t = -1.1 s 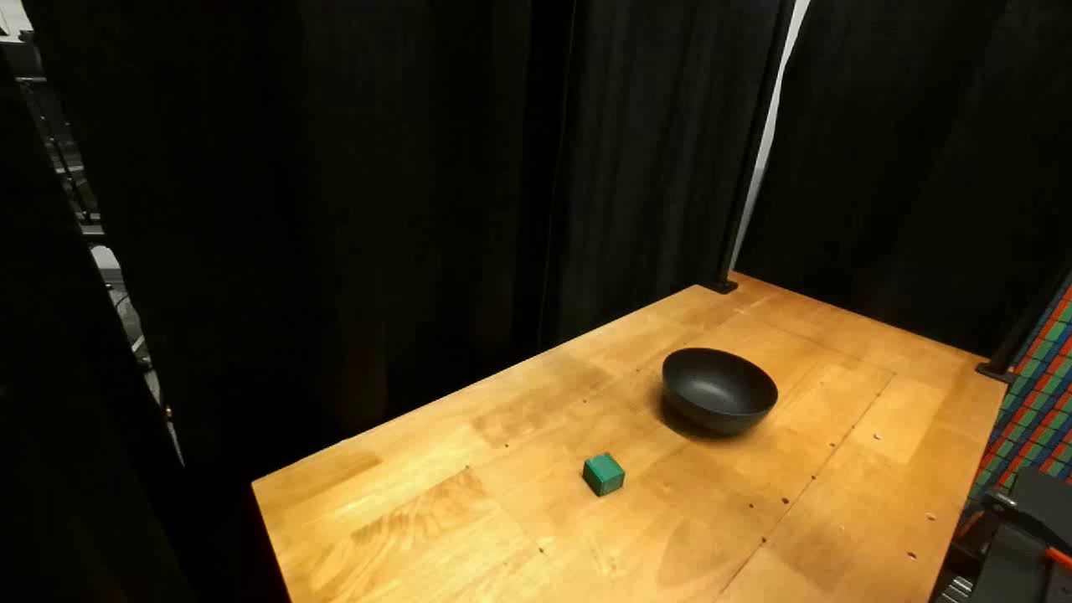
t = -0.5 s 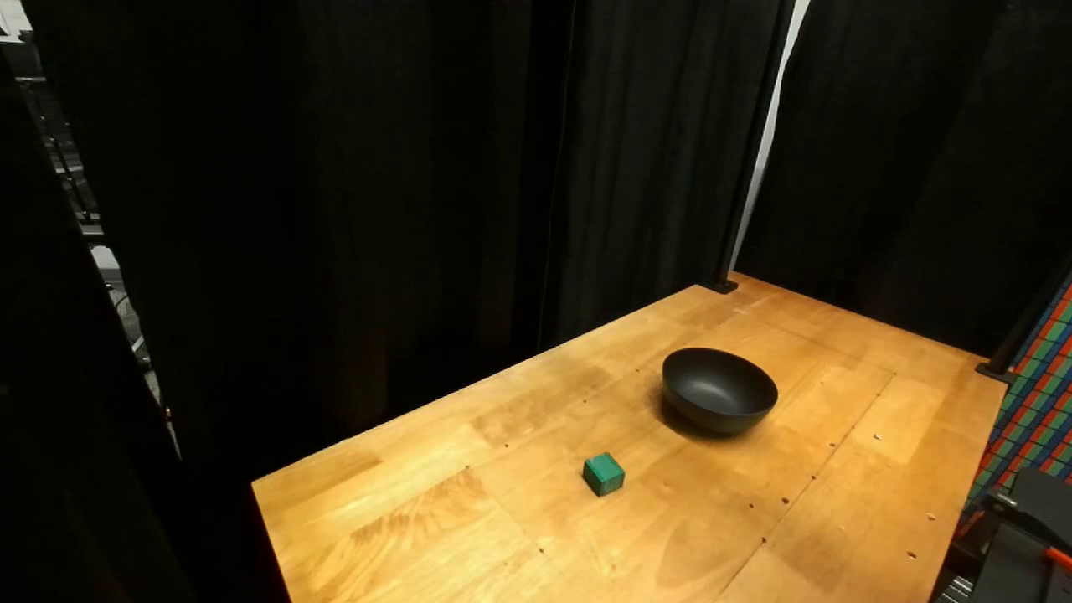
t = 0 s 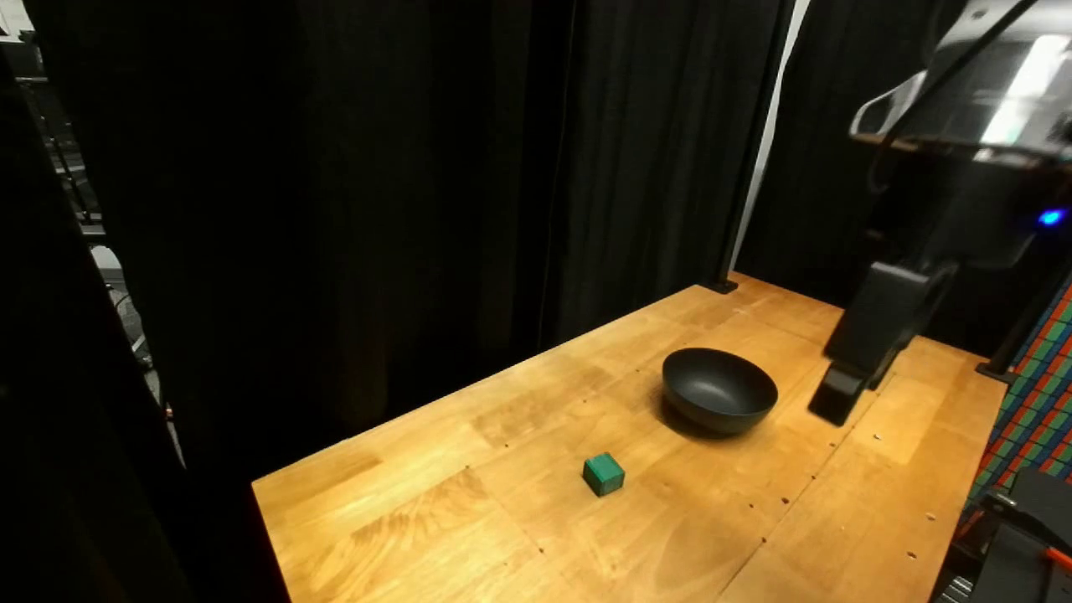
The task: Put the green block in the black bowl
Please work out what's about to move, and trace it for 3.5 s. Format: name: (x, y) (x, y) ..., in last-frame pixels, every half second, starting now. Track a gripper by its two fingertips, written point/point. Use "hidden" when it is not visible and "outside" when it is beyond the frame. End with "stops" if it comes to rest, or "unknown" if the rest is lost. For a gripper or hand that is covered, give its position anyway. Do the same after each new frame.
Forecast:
green block: (603, 474) (603, 474) hidden (603, 474) (604, 476) (618, 463) (677, 372) (714, 378)
gripper: (857, 383)/(824, 416) (725, 483)/(690, 534) (639, 481)/(599, 524) (615, 457)/(573, 497) (615, 471)/(587, 496) (621, 465)/(601, 484) (683, 363)/(662, 379) (733, 348)/(711, 363)

